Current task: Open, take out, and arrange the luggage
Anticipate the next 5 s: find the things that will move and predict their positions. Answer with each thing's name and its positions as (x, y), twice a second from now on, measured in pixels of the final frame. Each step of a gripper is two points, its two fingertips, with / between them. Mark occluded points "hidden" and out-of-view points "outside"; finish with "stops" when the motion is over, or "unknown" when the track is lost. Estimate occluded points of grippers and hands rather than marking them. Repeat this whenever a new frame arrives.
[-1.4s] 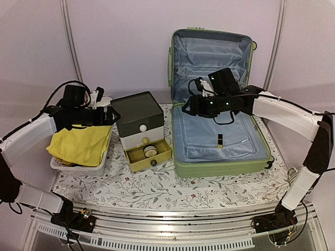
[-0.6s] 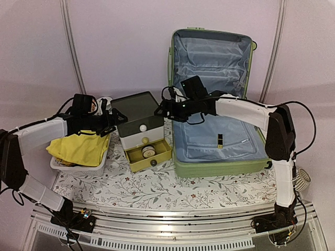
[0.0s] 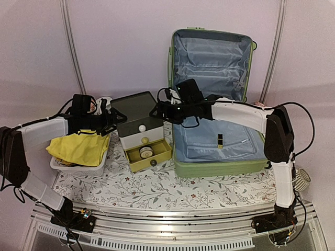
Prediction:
robot's left gripper: (116, 128)/(126, 119) (116, 127)/(126, 118) (105, 127)/(118, 119) (124, 159)/(139, 153) (117, 163)/(131, 152) (133, 157)/(150, 150) (146, 154)/(165, 152) (144, 153)/(164, 150) (144, 153)/(163, 147) (136, 153)/(156, 147) (137, 149)/(157, 144)
robot's right gripper: (149, 116)/(162, 120) (146, 121)/(163, 124) (152, 122)/(170, 122) (162, 137)/(181, 135) (183, 130)/(201, 130) (190, 128)/(208, 126) (193, 127)/(212, 123) (192, 131)/(210, 127) (191, 131)/(207, 127) stops

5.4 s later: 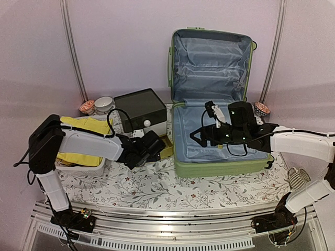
three-tier drawer organizer: (142, 121) (142, 121) (142, 121) (142, 121) (143, 122) (143, 122) (143, 122) (143, 122) (143, 122) (143, 123) (141, 130)
yellow drawer: (150, 149) (150, 149) (150, 149) (150, 149) (150, 150) (149, 151) (149, 151) (149, 151) (149, 151) (150, 152) (145, 161)
dark drawer with white knob: (143, 114) (143, 114) (143, 114) (143, 114) (144, 115) (144, 116) (144, 116) (144, 116) (144, 116) (144, 116) (141, 123)
round cosmetic jar with black lid: hidden (151, 147) (151, 147) (152, 148) (152, 149) (150, 150) (148, 150) (150, 150) (150, 150) hidden (150, 160)
robot's left gripper: (134, 153)/(154, 151) (143, 149)/(143, 149) (141, 150)/(141, 150) (140, 158)/(140, 158) (139, 161)/(139, 161) (131, 160)/(131, 160) (123, 171)/(123, 171) (128, 158)/(130, 172) (137, 157)/(139, 168) (140, 162)/(141, 163) (133, 173)/(133, 173)

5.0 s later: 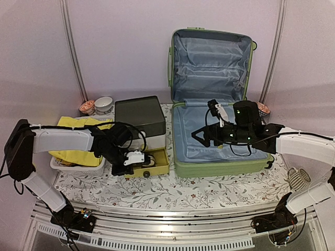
yellow drawer: (145, 162) (149, 165) (151, 168) (152, 172) stops
round cosmetic jar with black lid: (150, 160) (154, 163) (156, 169) (155, 176) (153, 176) (154, 176) hidden hidden hidden (153, 178) (152, 178)
robot's left gripper: (133, 173)/(133, 174) (138, 179)/(139, 179) (143, 186)/(143, 186) (142, 173)/(146, 194) (151, 166)/(155, 179) (153, 169)/(156, 178) (150, 167)/(152, 171) (150, 164)/(154, 173) (151, 166)/(156, 181) (159, 166)/(163, 185) (157, 152)/(172, 168)

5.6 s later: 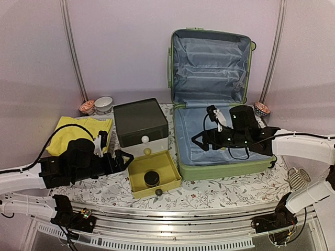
yellow drawer: (154, 174) (154, 174) (154, 174) (154, 174) (154, 174) (154, 174) (153, 172) (150, 166) (148, 160) (147, 156) (147, 154)
round cosmetic jar with black lid: (152, 178) (152, 178) (152, 178) (152, 178) (152, 178) (152, 178) (151, 177) (148, 170) hidden hidden hidden
robot's left gripper: (118, 162)/(133, 157) (140, 173)/(155, 169) (145, 182)/(158, 178) (145, 186)/(156, 182) (149, 188)/(152, 186) (151, 195)/(151, 195) (151, 195)/(151, 195) (142, 179)/(142, 179) (137, 172)/(137, 172) (135, 169)/(135, 169) (135, 165)/(135, 165)
robot's right gripper: (192, 139)/(206, 135) (191, 134)/(204, 131) (185, 155)/(196, 147) (178, 172)/(185, 160) (173, 185)/(176, 178) (168, 188)/(169, 188) (169, 186)/(169, 186) (162, 177)/(163, 176) (158, 165)/(158, 165) (157, 162)/(158, 161) (156, 157)/(156, 157)

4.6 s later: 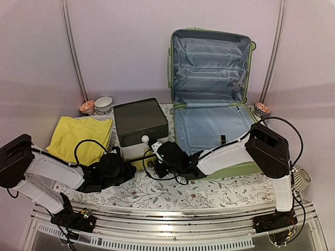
robot's left gripper: (135, 168)/(135, 168) (135, 164)/(135, 164) (134, 165)/(135, 165) (128, 167)/(130, 166) (127, 167)/(129, 166) (126, 167)/(129, 166) (124, 165)/(126, 164) (120, 162)/(123, 161) (119, 160)/(121, 159) (118, 159)/(121, 158) (115, 155)/(123, 152)
robot's right gripper: (157, 160)/(157, 160) (156, 157)/(156, 157) (157, 155)/(163, 152) (146, 137)/(156, 135) (145, 141)/(154, 141) (143, 140)/(153, 140) (143, 139)/(150, 140) (147, 143)/(153, 143) (150, 153)/(156, 153) (152, 159)/(162, 159) (149, 138)/(161, 139)

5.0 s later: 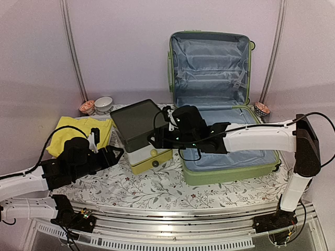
dark drawer with white knob: (144, 130) (144, 130) (147, 134) (150, 139) (152, 142) stops
black and gold lipstick: (228, 146) (228, 146) hidden hidden hidden (228, 146) (228, 146) (228, 146) (227, 141) (207, 126) (193, 115)
robot's left gripper: (114, 155)/(123, 150) (106, 133)/(119, 122) (111, 135)/(124, 125) (113, 134)/(125, 125) (112, 135)/(125, 124) (105, 132)/(118, 122) (98, 131)/(111, 121) (97, 132)/(110, 123) (97, 133)/(110, 124) (99, 134)/(112, 126) (100, 135)/(114, 127)
robot's right gripper: (148, 138)/(160, 139) (147, 139)/(156, 139) (150, 142)/(155, 142) (154, 153)/(159, 153) (153, 162)/(168, 162) (174, 154)/(192, 154) (222, 140)/(236, 142) (222, 144)/(233, 144) (223, 138)/(228, 137) (203, 115)/(207, 114) (186, 120)/(187, 115)

